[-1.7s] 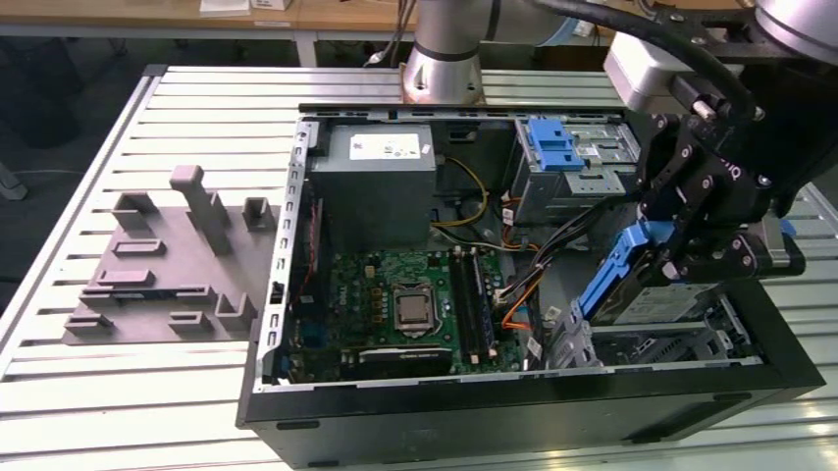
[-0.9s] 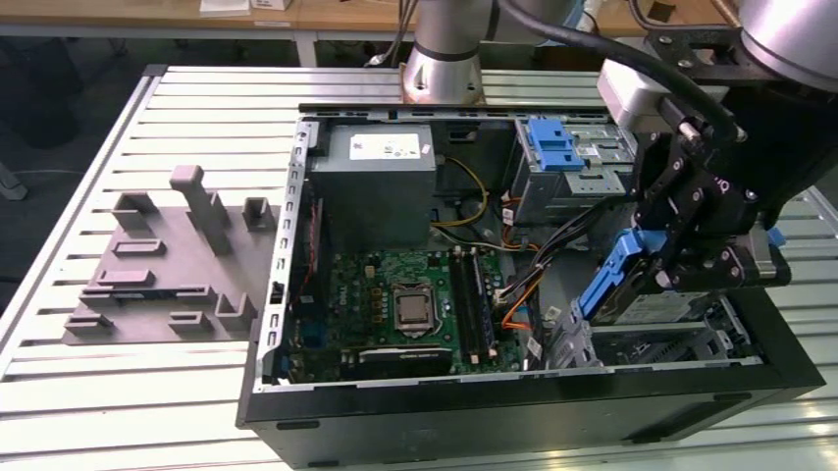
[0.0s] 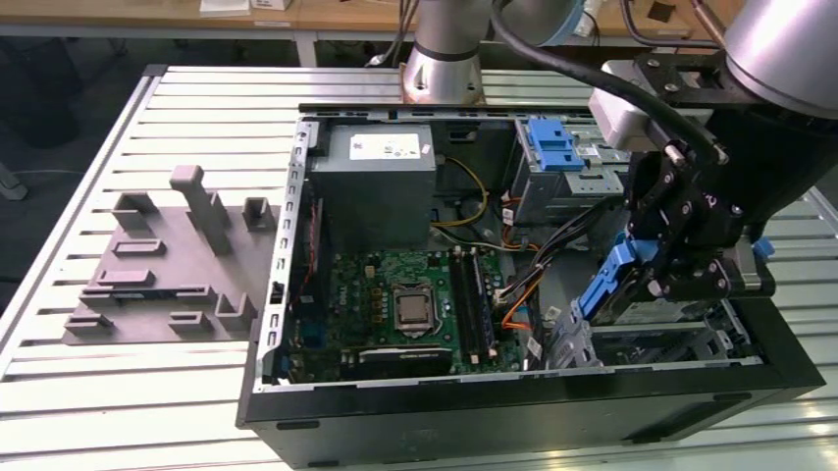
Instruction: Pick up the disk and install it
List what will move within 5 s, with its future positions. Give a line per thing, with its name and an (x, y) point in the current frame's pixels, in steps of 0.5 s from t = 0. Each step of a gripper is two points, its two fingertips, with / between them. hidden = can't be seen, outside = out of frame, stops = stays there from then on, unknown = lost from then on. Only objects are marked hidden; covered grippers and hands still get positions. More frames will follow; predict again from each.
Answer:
hard disk in blue caddy: (660, 289) (659, 289) (656, 292) (652, 297) (643, 308) (634, 319) (624, 329) (620, 334) stops
gripper: (624, 266)/(636, 295) (624, 266)/(635, 295) (622, 268)/(634, 297) (619, 273)/(630, 302) (617, 270)/(631, 306) (616, 266)/(633, 310) (616, 274)/(628, 306) (619, 288)/(622, 295) stops

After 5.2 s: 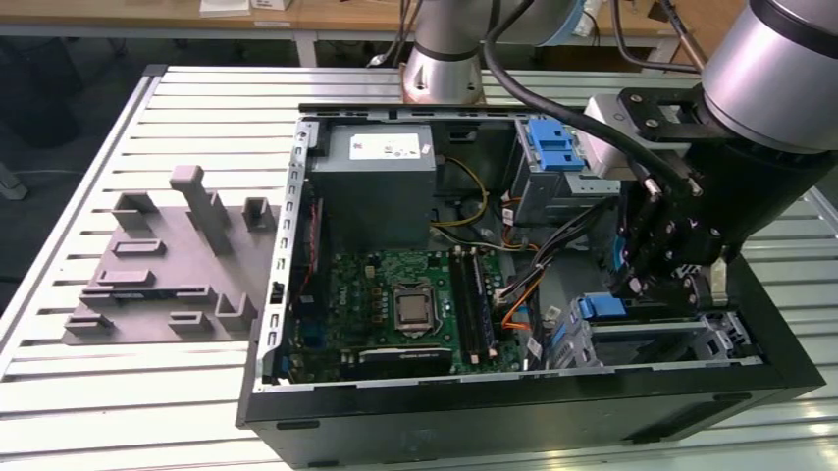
gripper: (620, 292)/(620, 293) (628, 292)/(629, 293) (651, 291)/(652, 292) (674, 289)/(674, 290) (678, 282)/(678, 282) (681, 266)/(682, 267) (678, 257)/(678, 258) (677, 256)/(678, 257) (671, 249)/(675, 257) (666, 246)/(672, 259) (664, 248)/(671, 262)

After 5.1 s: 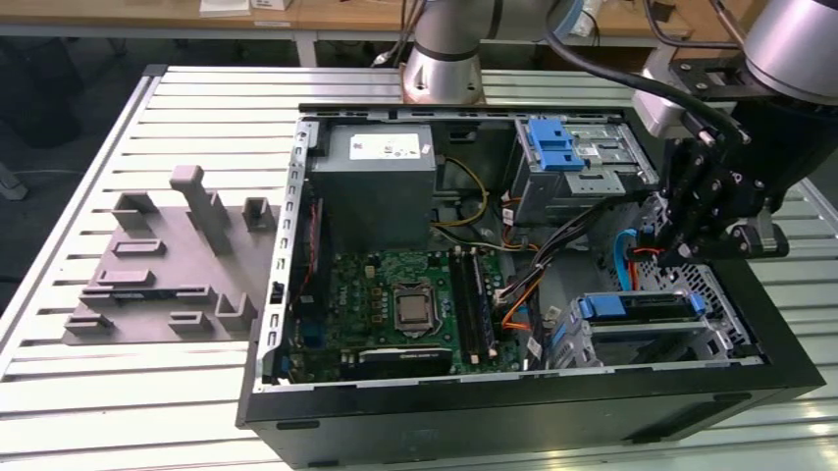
gripper: (664, 249)/(670, 263) (663, 251)/(670, 264) (664, 254)/(667, 261) (662, 256)/(666, 262) (666, 269)/(669, 275) (668, 277)/(671, 283) stops

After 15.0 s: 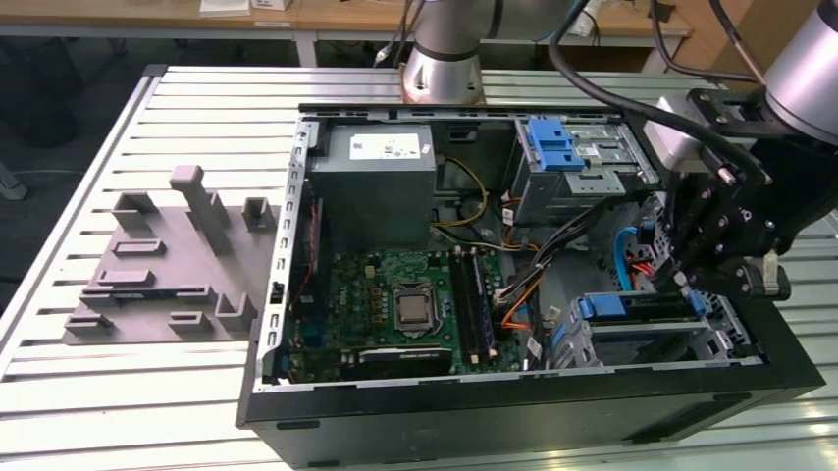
gripper: (663, 287)/(663, 288) (667, 283)/(667, 284) (660, 283)/(660, 284) (663, 278)/(663, 279) (671, 268)/(672, 269) (673, 263)/(674, 264) (669, 262)/(669, 263) (664, 259)/(665, 259) (659, 248)/(659, 248) (652, 234)/(653, 235) (649, 227)/(649, 228)

